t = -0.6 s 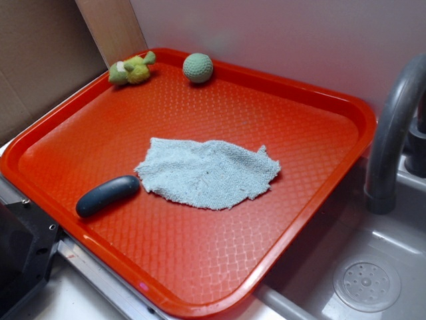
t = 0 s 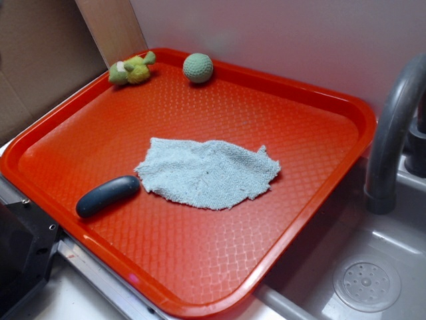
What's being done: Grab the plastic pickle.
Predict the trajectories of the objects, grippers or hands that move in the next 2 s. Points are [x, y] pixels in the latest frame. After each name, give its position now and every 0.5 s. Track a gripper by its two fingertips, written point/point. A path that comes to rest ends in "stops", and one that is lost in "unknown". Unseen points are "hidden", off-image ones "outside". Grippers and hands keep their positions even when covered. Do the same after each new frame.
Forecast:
robot's right gripper: outside [20, 115]/[41, 136] [22, 115]/[42, 135] [88, 172]/[110, 193] [104, 184]/[119, 201]

